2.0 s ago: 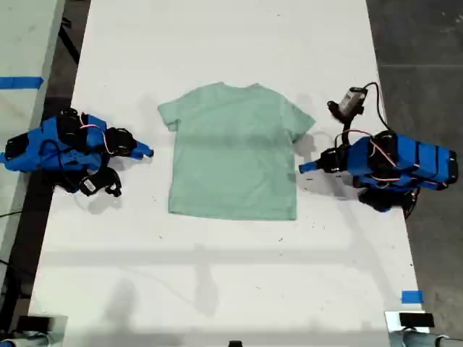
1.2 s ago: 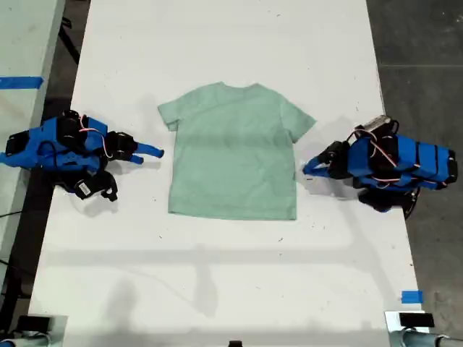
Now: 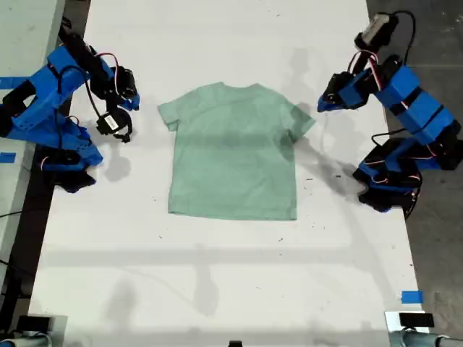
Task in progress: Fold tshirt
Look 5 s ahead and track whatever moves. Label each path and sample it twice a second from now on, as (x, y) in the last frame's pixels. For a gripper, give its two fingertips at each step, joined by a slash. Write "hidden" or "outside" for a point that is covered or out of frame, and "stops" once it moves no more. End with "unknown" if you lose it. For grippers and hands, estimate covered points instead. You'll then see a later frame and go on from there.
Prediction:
left gripper: (137, 108)/(134, 109) (137, 91)/(134, 93) (138, 88)/(134, 90) (139, 89)/(135, 91) (139, 90)/(135, 92) (143, 91)/(136, 94) (153, 91)/(138, 95) (163, 90)/(140, 95) (182, 97)/(158, 103) (200, 104)/(176, 111) (207, 107)/(190, 112)
right gripper: (318, 108)/(320, 111) (320, 93)/(323, 96) (304, 105)/(323, 110) (302, 118)/(320, 122) (303, 115)/(307, 116) (284, 103)/(290, 104) (280, 104)/(292, 107) (277, 106)/(294, 110) (282, 107)/(298, 110) (287, 107)/(302, 111) (291, 109)/(305, 113)

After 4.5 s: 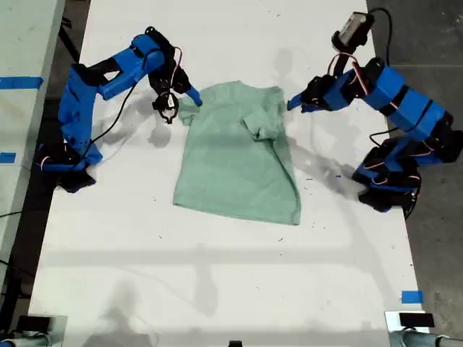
mint green t-shirt: (237, 153) (231, 150) (225, 148) (221, 145) (220, 146) (220, 146) (223, 146) (230, 147) (231, 149) (225, 149) (221, 148)
left gripper: (200, 104)/(176, 111) (207, 107)/(190, 112) (214, 109)/(205, 113) (216, 114)/(211, 116) (197, 130)/(187, 130) (178, 145)/(162, 143) (172, 152)/(154, 149) (171, 153)/(154, 150) (171, 153)/(154, 150) (171, 153)/(154, 150) (175, 154)/(156, 151)
right gripper: (287, 107)/(302, 111) (291, 109)/(305, 113) (294, 112)/(307, 116) (295, 118)/(307, 122) (283, 140)/(300, 141) (270, 162)/(292, 161) (274, 175)/(286, 174) (286, 176)/(290, 177) (276, 169)/(280, 171) (252, 170)/(259, 172) (237, 174)/(252, 175)

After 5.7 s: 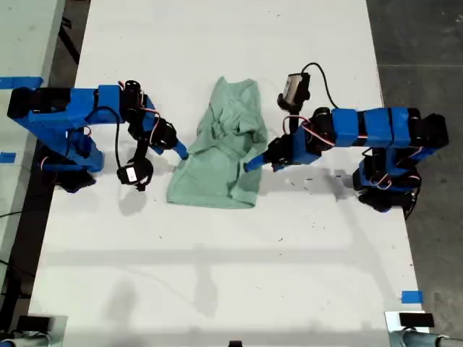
mint green t-shirt: (221, 148) (220, 148) (221, 146) (224, 145) (224, 145) (224, 145) (224, 145) (224, 145) (224, 145) (226, 156) (230, 175)
left gripper: (186, 158)/(160, 154) (182, 166)/(173, 165) (190, 157)/(186, 158) (228, 163)/(210, 163) (219, 159)/(196, 157) (184, 171)/(161, 167) (193, 177)/(171, 174) (204, 180)/(185, 178) (198, 183)/(189, 183) (196, 194)/(192, 195) (201, 200)/(197, 202)
right gripper: (245, 168)/(273, 169) (250, 169)/(279, 170) (252, 170)/(280, 171) (256, 169)/(282, 171) (264, 167)/(290, 171) (287, 172)/(311, 176) (267, 178)/(293, 179) (245, 183)/(268, 183) (237, 190)/(247, 190) (237, 203)/(241, 204) (248, 212)/(251, 214)

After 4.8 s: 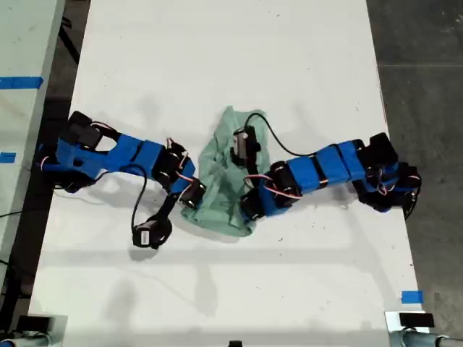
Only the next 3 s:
mint green t-shirt: (229, 174) (231, 175) (245, 153) stops
left gripper: (197, 207)/(193, 209) (207, 189)/(203, 192) (221, 126)/(217, 128) (225, 122)/(208, 120) (191, 107)/(176, 103) (152, 155)/(148, 158) (153, 157)/(150, 159)
right gripper: (245, 219)/(249, 220) (252, 202)/(255, 205) (267, 147)/(271, 148) (259, 138)/(282, 137) (289, 118)/(313, 124) (304, 169)/(314, 174) (301, 179)/(304, 182)

